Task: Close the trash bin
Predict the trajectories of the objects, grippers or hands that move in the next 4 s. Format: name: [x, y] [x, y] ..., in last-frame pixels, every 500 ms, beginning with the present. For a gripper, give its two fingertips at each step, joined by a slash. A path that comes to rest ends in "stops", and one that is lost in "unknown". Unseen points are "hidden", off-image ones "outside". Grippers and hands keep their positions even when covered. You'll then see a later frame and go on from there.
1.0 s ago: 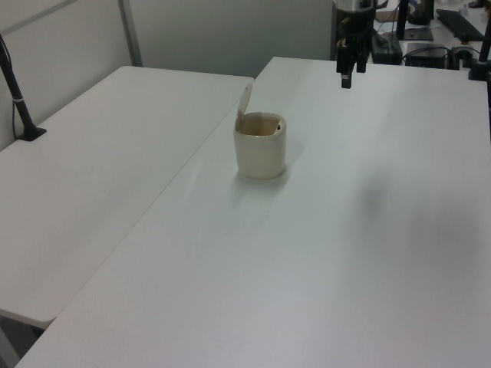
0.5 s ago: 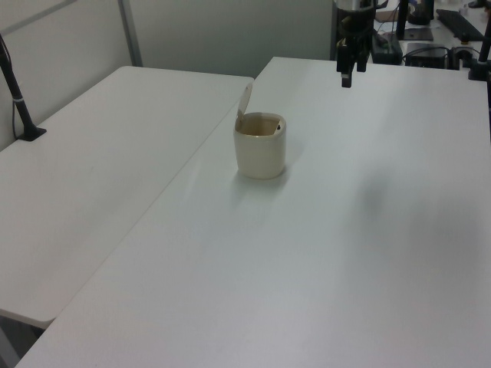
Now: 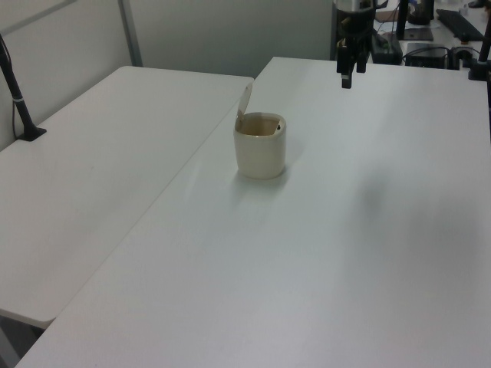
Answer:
cream trash bin lid: [245, 100] [245, 100] [245, 100] [245, 101] [249, 103] [256, 115] [260, 124] stops
gripper: [360, 74]/[347, 88] [344, 84]/[342, 87] [289, 75]/[289, 76] [244, 64]/[244, 64] [235, 81]/[234, 81] [261, 109]/[261, 110] [269, 126]/[269, 126] [275, 123]/[274, 124] [346, 82]/[336, 94]

